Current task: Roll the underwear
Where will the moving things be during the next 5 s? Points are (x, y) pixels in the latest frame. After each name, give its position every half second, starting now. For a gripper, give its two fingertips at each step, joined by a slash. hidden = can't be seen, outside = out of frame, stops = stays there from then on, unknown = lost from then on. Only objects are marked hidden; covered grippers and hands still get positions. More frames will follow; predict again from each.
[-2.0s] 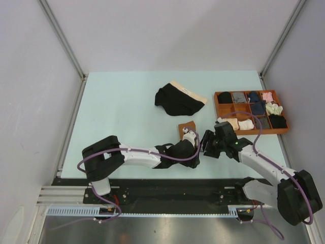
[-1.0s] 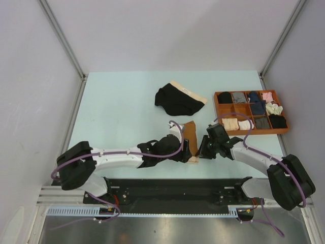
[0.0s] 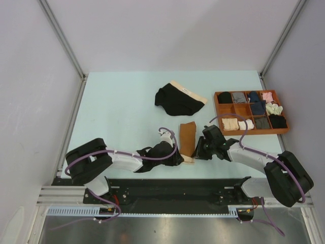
brown underwear: (187, 143) (187, 143) (187, 143) (187, 143) (186, 143) (186, 143) (183, 147) (178, 155) (177, 161) stops
robot's left gripper: (179, 159)/(183, 159) (181, 159)/(181, 159) (180, 160)/(180, 160) (180, 160)/(180, 160) (180, 160)/(180, 160) (179, 160)/(179, 160) (174, 159)/(174, 159) (167, 168)/(167, 168) (163, 178)/(163, 178) stops
robot's right gripper: (192, 157)/(193, 157) (191, 148)/(198, 151) (186, 130)/(192, 132) (189, 126)/(195, 128) (191, 128)/(191, 128) (193, 127)/(193, 127) (188, 124)/(195, 124) (169, 163)/(175, 154) (165, 188)/(170, 175) (160, 188)/(166, 176) (161, 187)/(165, 176)

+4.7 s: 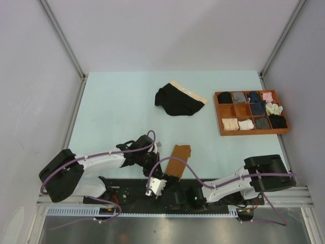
brown underwear: (177, 164) (177, 164) (176, 164) (177, 160) (180, 156) (180, 155) (181, 155) (182, 154) (183, 154) stops
robot's left gripper: (164, 179)/(164, 179) (163, 178)/(163, 178) (162, 178)/(162, 178) (151, 167)/(162, 163) (147, 156)/(157, 152) (153, 153)/(162, 153) (161, 149)/(170, 150) (169, 152)/(175, 153) (172, 154)/(176, 154) (173, 154)/(177, 154) (172, 153)/(181, 155)
robot's right gripper: (158, 188)/(163, 176) (163, 186)/(167, 177) (166, 180)/(166, 180) (165, 173)/(165, 173) (170, 166)/(170, 166) (174, 158)/(174, 158) (175, 156)/(175, 156) (177, 155)/(177, 155) (180, 152)/(187, 147) (179, 155)/(180, 155) (183, 154)/(183, 154)

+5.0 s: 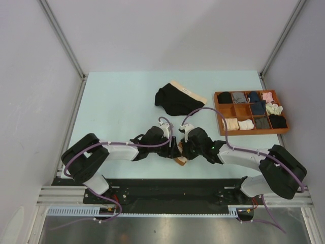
brown underwear: (185, 154) (184, 153) (184, 153) (184, 154) (182, 160) (181, 163) (181, 163) (180, 163) (180, 161) (187, 159) (190, 159)
robot's left gripper: (172, 153)/(181, 155) (167, 150)/(176, 151) (173, 151)/(179, 151) (178, 153)/(178, 153) (170, 166)/(170, 166) (168, 169)/(168, 169) (167, 169)/(167, 169) (159, 168)/(169, 167) (151, 158)/(164, 157) (159, 155)/(171, 156) (169, 153)/(180, 155)
robot's right gripper: (183, 154)/(183, 154) (182, 152)/(182, 152) (182, 152)/(182, 152) (182, 154)/(189, 149) (171, 176)/(178, 166) (168, 181)/(175, 170) (168, 183)/(173, 172) (170, 174)/(170, 174) (177, 166)/(177, 166) (187, 162)/(187, 162) (193, 160)/(193, 160)

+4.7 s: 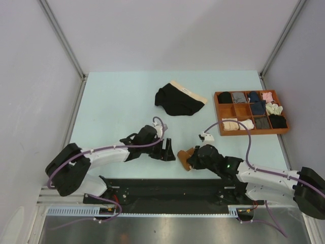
brown underwear: (188, 159) (191, 159) (193, 159) (195, 159) (195, 159) (194, 159) (204, 140) (232, 116) (245, 106) (245, 106) (243, 108)
robot's left gripper: (164, 156)/(175, 158) (172, 151)/(183, 154) (182, 149)/(190, 151) (184, 149)/(193, 152) (185, 149)/(193, 152) (185, 149)/(194, 152) (164, 135)/(178, 135) (142, 121)/(156, 119) (138, 122)/(152, 120) stops
robot's right gripper: (189, 160)/(189, 160) (194, 160)/(194, 160) (193, 159)/(202, 160) (193, 153)/(207, 155) (192, 157)/(204, 160) (195, 159)/(197, 160) (205, 142)/(205, 142) (237, 113)/(238, 113) (251, 103)/(252, 103) (249, 108)/(250, 108) (246, 108)/(247, 108)

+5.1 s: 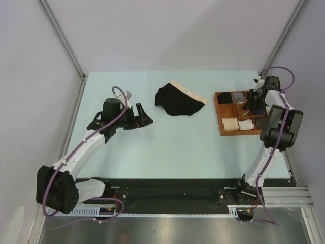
robot's left gripper: (139, 124)/(152, 121) (139, 123)/(152, 121) (137, 124)/(150, 122) (137, 124)/(150, 122) (137, 124)/(150, 121) (134, 124)/(148, 122) (113, 111)/(128, 108) (109, 115)/(124, 111) stops
robot's right gripper: (245, 109)/(246, 109) (244, 111)/(245, 111) (241, 111)/(248, 112) (243, 106)/(251, 107) (244, 107)/(245, 107) (243, 108)/(248, 109) (223, 90)/(233, 90) (172, 94)/(181, 91) (172, 99)/(181, 96) (162, 105)/(171, 101) (160, 107)/(168, 103)

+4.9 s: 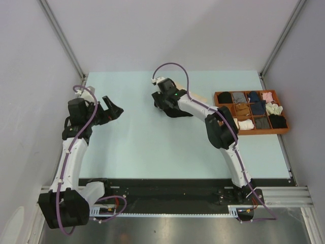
black underwear with beige waistband: (180, 101) (180, 101) (174, 117) (166, 140) (162, 152) (162, 152) (162, 152) (163, 152) (164, 152) (165, 150) (166, 148)
robot's left gripper: (109, 115)/(122, 110) (109, 115)/(122, 110) (108, 116)/(121, 111) (118, 131)/(131, 125) (127, 141)/(139, 136) (134, 134)/(141, 131) (139, 132)/(140, 132) (138, 135)/(138, 135) (136, 137)/(137, 137) (134, 143)/(140, 140) (137, 140)/(140, 139)
robot's right gripper: (160, 107)/(168, 103) (161, 111)/(167, 107) (168, 119)/(168, 119) (156, 163)/(156, 163) (166, 169)/(172, 158) (181, 134)/(190, 130) (184, 133)/(192, 132) (185, 136)/(187, 135) (184, 127)/(184, 127) (174, 111)/(181, 108) (152, 129)/(159, 124)

